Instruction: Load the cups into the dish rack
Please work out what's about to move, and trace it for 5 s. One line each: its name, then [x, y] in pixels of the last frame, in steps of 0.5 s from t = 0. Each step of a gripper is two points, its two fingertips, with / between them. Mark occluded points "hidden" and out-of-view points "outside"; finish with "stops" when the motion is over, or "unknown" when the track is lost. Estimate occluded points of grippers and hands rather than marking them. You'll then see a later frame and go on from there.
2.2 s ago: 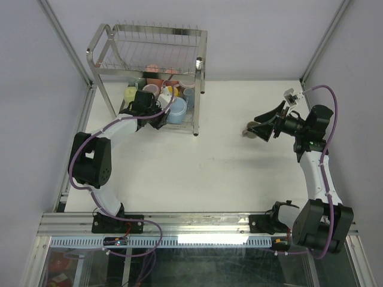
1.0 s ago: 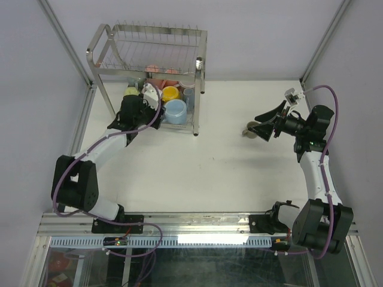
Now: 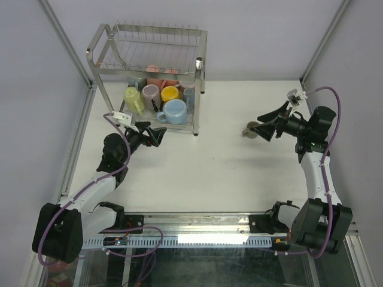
small gray-brown cup: [252, 130] [252, 130] [252, 130] [252, 130] [252, 130] [252, 130] [249, 130] [246, 131] [237, 129] [231, 129] [231, 133]
robot's left gripper: [150, 122]/[165, 127] [154, 125]/[167, 129] [158, 137]/[167, 137] [153, 137]/[163, 136] [152, 137]/[162, 135] [150, 137]/[161, 136] [156, 138]/[165, 140] [171, 144]/[173, 145] [194, 154]/[194, 152] [216, 146]/[214, 142] [231, 143]/[229, 139]
robot's right gripper: [251, 127]/[257, 118] [252, 127]/[260, 118] [256, 126]/[266, 117] [260, 125]/[273, 117] [253, 131]/[266, 125] [256, 125]/[261, 124] [257, 127]/[258, 127] [251, 125]/[251, 125] [243, 117]/[243, 116] [233, 121]/[233, 120] [232, 125]/[232, 124]

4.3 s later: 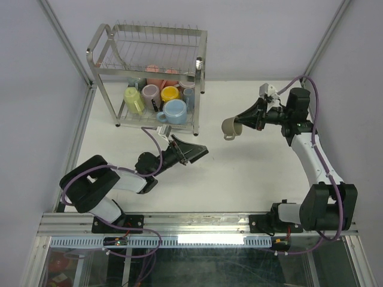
small gray-brown cup: [232, 127] [231, 131] [230, 134] [230, 133] [217, 135] [188, 136] [163, 127] [148, 116] [143, 113] stops
robot's left gripper: [208, 150]/[206, 147] [228, 144]/[227, 140] [233, 142]/[232, 139] [234, 142]/[233, 140] [225, 146]/[225, 145] [192, 144]/[192, 143] [168, 135]/[169, 135] [148, 125]/[149, 125] [141, 120]/[144, 120] stops
robot's right gripper: [234, 119]/[235, 118] [232, 124]/[232, 123] [232, 125]/[232, 124] [232, 123]/[232, 122] [231, 137]/[231, 125] [233, 141]/[234, 124] [234, 140]/[236, 123] stops

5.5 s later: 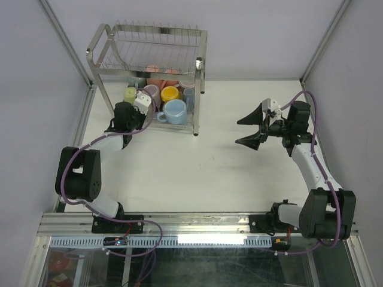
robot's left gripper: [142, 116]/[144, 117] [143, 118]/[144, 119] [140, 116]/[145, 119] [134, 113]/[145, 118] [136, 126]/[153, 129] [141, 114]/[155, 117] [120, 80]/[141, 87] [130, 86]/[148, 93] [125, 83]/[145, 90] stops
robot's right gripper: [235, 140]/[237, 122] [236, 140]/[237, 122] [236, 140]/[237, 122] [236, 140]/[237, 122] [237, 135]/[240, 119] [254, 109]/[271, 97] [266, 85]/[287, 76] [272, 78]/[295, 75] stops

